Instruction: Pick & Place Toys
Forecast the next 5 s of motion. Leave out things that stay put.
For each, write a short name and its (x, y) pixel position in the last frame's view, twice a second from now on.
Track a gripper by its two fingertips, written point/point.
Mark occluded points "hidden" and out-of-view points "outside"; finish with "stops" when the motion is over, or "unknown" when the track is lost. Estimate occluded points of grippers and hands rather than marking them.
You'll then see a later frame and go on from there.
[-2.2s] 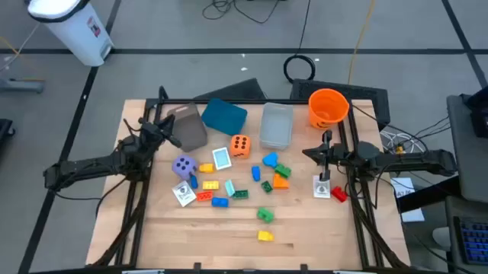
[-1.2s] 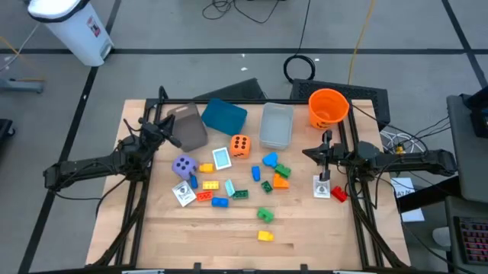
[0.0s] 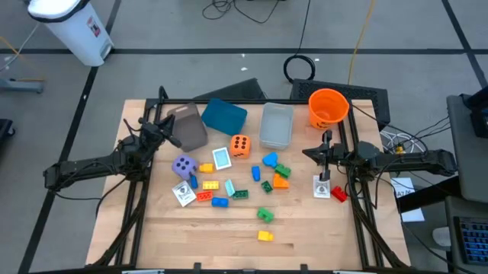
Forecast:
robot's left gripper: (174, 115)/(176, 116) (174, 115)/(176, 116) (174, 115)/(176, 116) (174, 115)/(176, 116) (174, 115)/(176, 115) (176, 116)/(177, 116) (188, 127)/(190, 133) (195, 128)/(199, 141) (203, 137)/(206, 149) stops
robot's right gripper: (301, 154)/(301, 153) (301, 154)/(301, 153) (307, 149)/(307, 149) (284, 155)/(284, 155) (271, 162)/(271, 161) (270, 162)/(270, 162) (270, 162)/(270, 162) (271, 163)/(271, 154) (291, 156)/(295, 142) (317, 158)/(325, 149) (323, 164)/(332, 157)

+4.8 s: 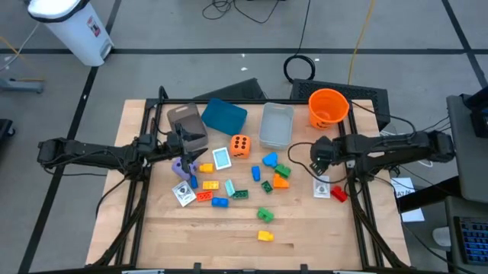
small green block: hidden hidden hidden hidden (293, 157) (276, 146) (268, 149) stops
robot's left gripper: (206, 136)/(209, 149) (206, 136)/(208, 149) (206, 136)/(208, 149) (206, 136)/(209, 149) (205, 134)/(208, 146) (227, 135)/(230, 150) (258, 140)/(259, 155) (267, 145)/(267, 160) (268, 146)/(268, 159) stops
robot's right gripper: (321, 162)/(331, 155) (322, 164)/(331, 157) (322, 166)/(330, 160) (321, 163)/(325, 160) (286, 158)/(288, 155) (273, 146)/(273, 142) (268, 153)/(266, 149) stops

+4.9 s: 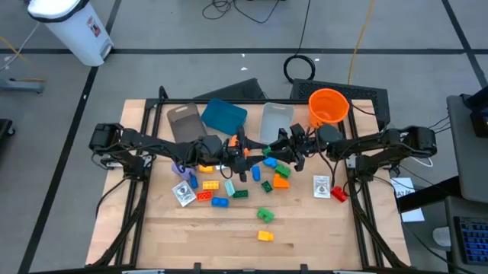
small green block: (267, 151) (267, 151) (247, 141) (219, 116) (219, 107) hidden hidden hidden hidden hidden hidden
robot's left gripper: (268, 146)/(268, 155) (268, 146)/(268, 155) (255, 140)/(256, 149) (219, 111)/(221, 119) (217, 99)/(220, 107) (216, 104)/(218, 110) (197, 113)/(200, 118) stops
robot's right gripper: (266, 153)/(264, 149) (267, 154)/(264, 146) (270, 144)/(266, 136) (267, 146)/(264, 139) (263, 162)/(263, 153) stops

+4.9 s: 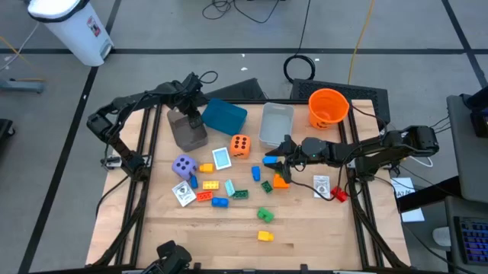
robot's left gripper: (194, 112)/(197, 117) (195, 115)/(198, 121) (195, 114)/(198, 121) (195, 104)/(199, 112) (191, 90)/(195, 100) (203, 117)/(204, 126) (215, 144)/(214, 155) (213, 158)/(215, 169) (224, 166)/(225, 177) (226, 164)/(228, 176) (226, 162)/(228, 174)
robot's right gripper: (264, 164)/(265, 155) (264, 164)/(265, 155) (264, 164)/(265, 155) (264, 164)/(265, 155) (264, 164)/(265, 154) (263, 162)/(264, 153) (263, 162)/(264, 153) (262, 175)/(262, 166) (265, 193)/(265, 182) (277, 181)/(277, 169) (279, 171)/(279, 157)

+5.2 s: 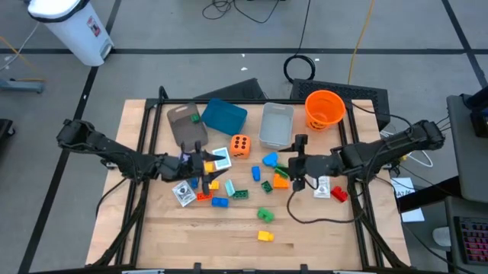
bright green block: (283, 170) (283, 170) (283, 170) (283, 170) (284, 173) (283, 175) (274, 168) (269, 166) stops
robot's left gripper: (226, 158)/(229, 169) (228, 156)/(230, 167) (228, 159)/(230, 170) (228, 159)/(230, 170) (228, 159)/(230, 170) (228, 159)/(230, 170) (229, 158)/(230, 169) (233, 156)/(234, 169) (260, 159)/(260, 172) (273, 163)/(272, 176) (273, 165)/(272, 174)
robot's right gripper: (278, 167)/(279, 152) (283, 183)/(282, 167) (282, 176)/(285, 162) (286, 176)/(290, 164) (287, 175)/(289, 168) (287, 173)/(288, 171) (275, 167)/(276, 165) (264, 163)/(264, 161) stops

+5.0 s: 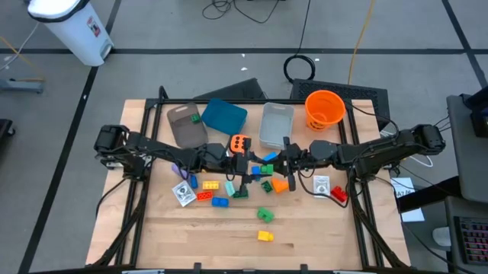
bright green block: (267, 169) (265, 170) (252, 164) (226, 146) (202, 126) (188, 114) (184, 115) (180, 121) stops
robot's left gripper: (273, 165)/(272, 174) (271, 166)/(270, 175) (259, 160)/(259, 169) (231, 141)/(232, 149) (201, 120)/(204, 126) (186, 112)/(190, 117) (182, 115)/(185, 120) (184, 117)/(186, 123) (184, 115)/(186, 121) (184, 113)/(187, 120) (186, 108)/(190, 117)
robot's right gripper: (263, 166)/(263, 164) (264, 170)/(263, 164) (267, 172)/(266, 162) (269, 173)/(268, 164) (269, 174)/(268, 165) (270, 175)/(269, 166) (270, 174)/(269, 166) (270, 173)/(269, 164) (272, 172)/(272, 164) stops

